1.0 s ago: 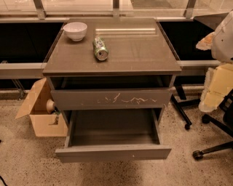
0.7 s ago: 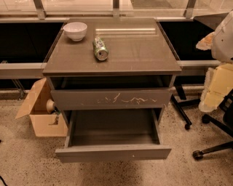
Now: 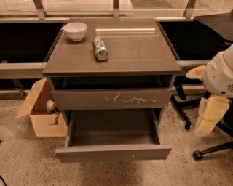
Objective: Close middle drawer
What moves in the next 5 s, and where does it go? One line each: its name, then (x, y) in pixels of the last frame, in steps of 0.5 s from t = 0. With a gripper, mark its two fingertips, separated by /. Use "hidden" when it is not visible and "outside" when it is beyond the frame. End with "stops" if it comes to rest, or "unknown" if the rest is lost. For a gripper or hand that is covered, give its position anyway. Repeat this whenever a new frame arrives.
gray middle drawer: (114, 134) (114, 134) (114, 134) (114, 134) (114, 134) (114, 134) (114, 134) (114, 134) (114, 134) (113, 132) (113, 128)
robot gripper: (186, 76)/(199, 134) (179, 90)/(195, 145) (171, 100)/(189, 153) (160, 116)/(181, 164) (151, 132)/(172, 175) (148, 135)/(169, 177) (145, 143)/(162, 177) (147, 156)/(155, 170) (148, 162)/(151, 165) (147, 160)/(150, 163) (146, 157)/(149, 159)

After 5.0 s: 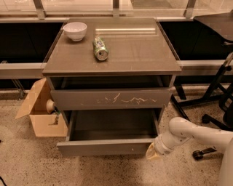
gray middle drawer: (113, 128) (113, 128) (113, 128) (113, 125) (113, 121) (113, 120) (113, 120) (113, 120) (113, 119) (113, 118) (113, 115)
robot gripper: (146, 157)/(149, 159) (147, 157)/(149, 159) (147, 157)/(149, 159) (146, 144)/(155, 170) (145, 139)/(157, 174) (145, 145)/(153, 168) (146, 150)/(149, 157) (146, 145)/(148, 147) (146, 141)/(148, 143) (146, 139)/(148, 142) (146, 133)/(150, 145)

